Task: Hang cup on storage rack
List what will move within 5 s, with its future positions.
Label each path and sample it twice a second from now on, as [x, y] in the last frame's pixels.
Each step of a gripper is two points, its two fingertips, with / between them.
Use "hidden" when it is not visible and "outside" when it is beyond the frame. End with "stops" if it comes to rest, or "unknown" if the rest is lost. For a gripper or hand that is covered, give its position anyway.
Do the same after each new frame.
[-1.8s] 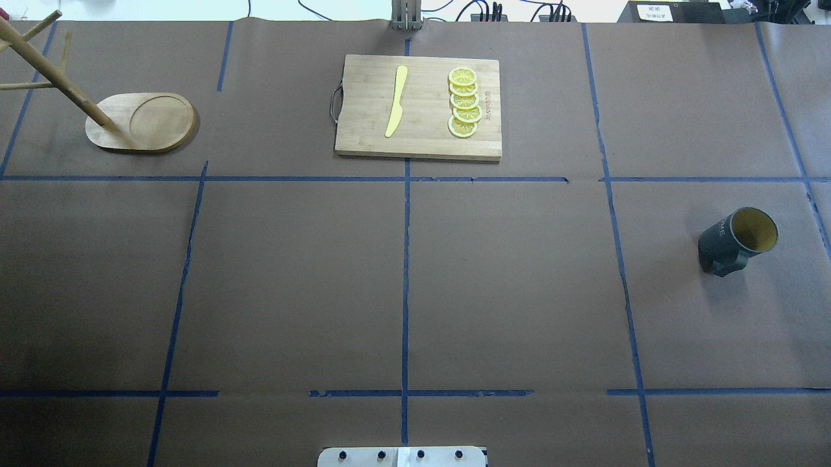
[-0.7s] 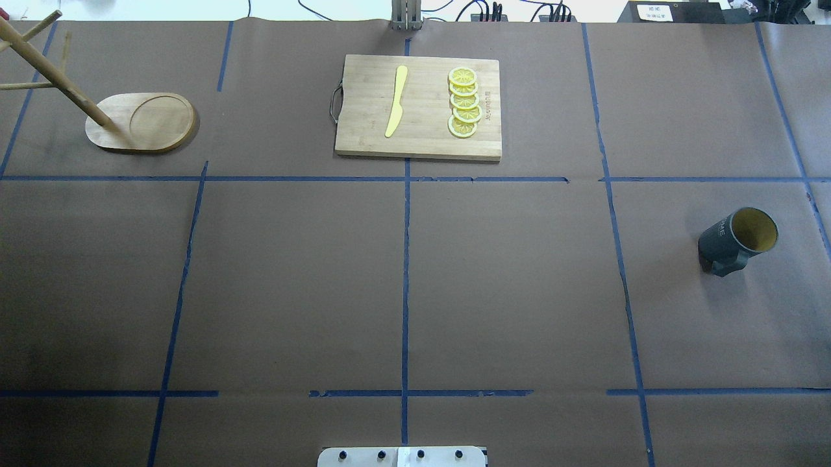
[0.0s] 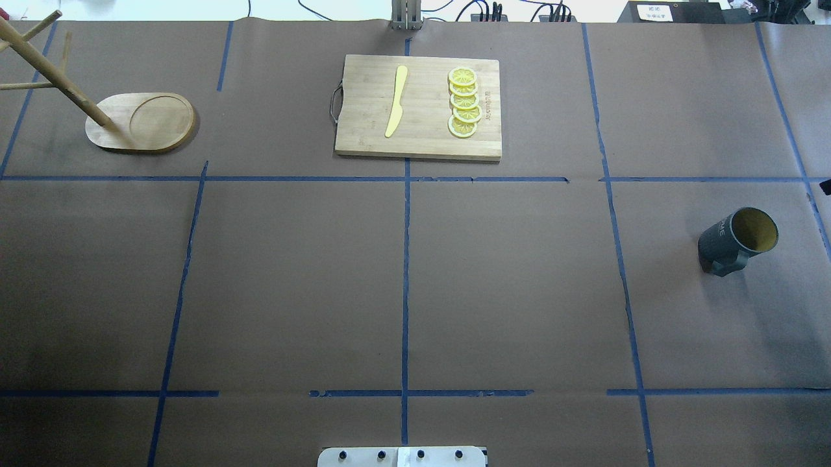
dark teal cup: [736, 240] [736, 240] [736, 240] [736, 240] [736, 240] [725, 229] [686, 191] [579, 178] [468, 197] [420, 233] [408, 249]
robot's right gripper: [827, 189]/outside [778, 201]/[813, 176] [768, 222]/[801, 197] [754, 239]/[786, 214] [744, 234]/[765, 222] [745, 221]/[747, 220] [709, 176]/[711, 175] [605, 159]/[608, 158] [493, 196]/[496, 196] [441, 230]/[444, 231] [433, 250]/[436, 250]

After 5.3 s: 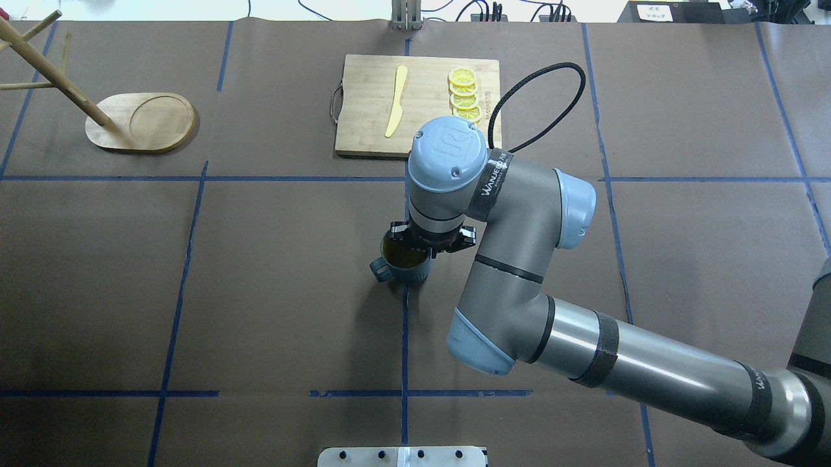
robot's left gripper: outside outside outside outside outside outside outside outside [80, 141]/[94, 185] [215, 180]/[235, 224] [313, 231]/[335, 275]
robot's right gripper: [427, 252]/[432, 252] [404, 242]/[433, 245] [430, 178]/[484, 181] [569, 117]/[620, 110] [739, 114]/[784, 98] outside outside stops

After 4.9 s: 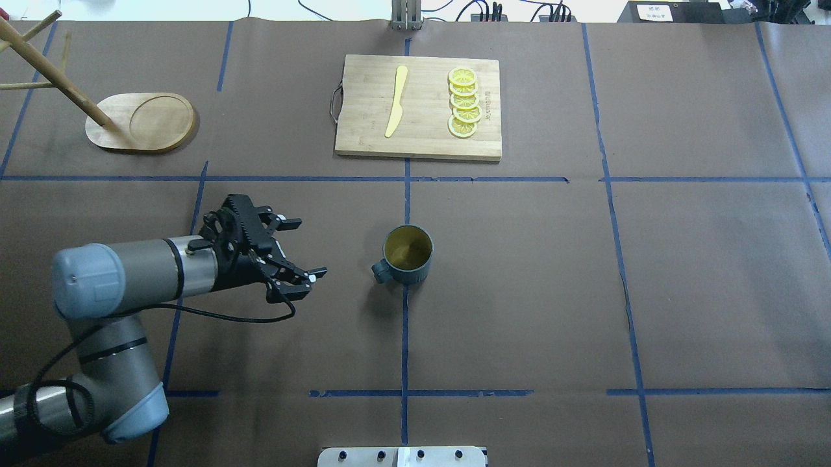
dark teal cup: [405, 256] [405, 256] [406, 256] [418, 258] [420, 252] [406, 218] [385, 174] [339, 101] [283, 41] [206, 8] [142, 0]
robot's left gripper: [300, 225]/[322, 269] [347, 247]/[369, 290] [375, 254]/[396, 296] [391, 267]/[405, 292] [399, 273]/[404, 282] [399, 250]/[405, 257] [378, 205]/[386, 208] [336, 129]/[340, 123] [287, 58]/[286, 45] outside outside

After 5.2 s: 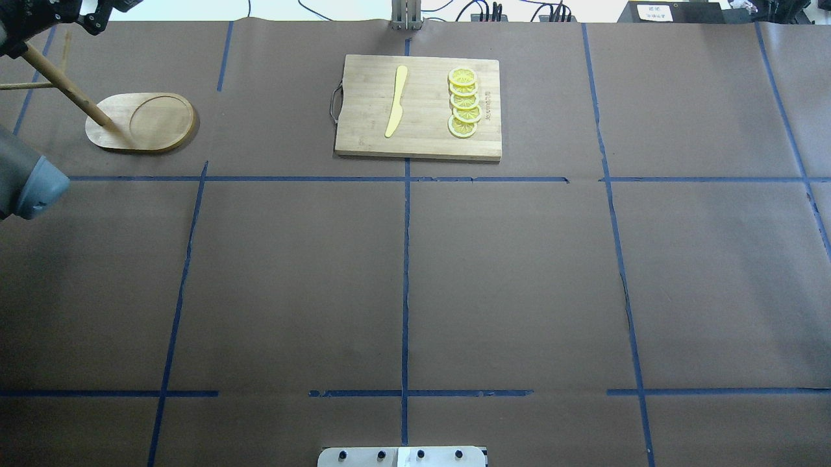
dark teal cup: [119, 0] [106, 8] [90, 19] [77, 29] [69, 37] stops
robot's left gripper: outside outside [77, 16]/[67, 4] [67, 25]/[56, 14] [57, 36]/[47, 25] [65, 49]/[37, 19] [48, 69]/outside outside outside outside outside

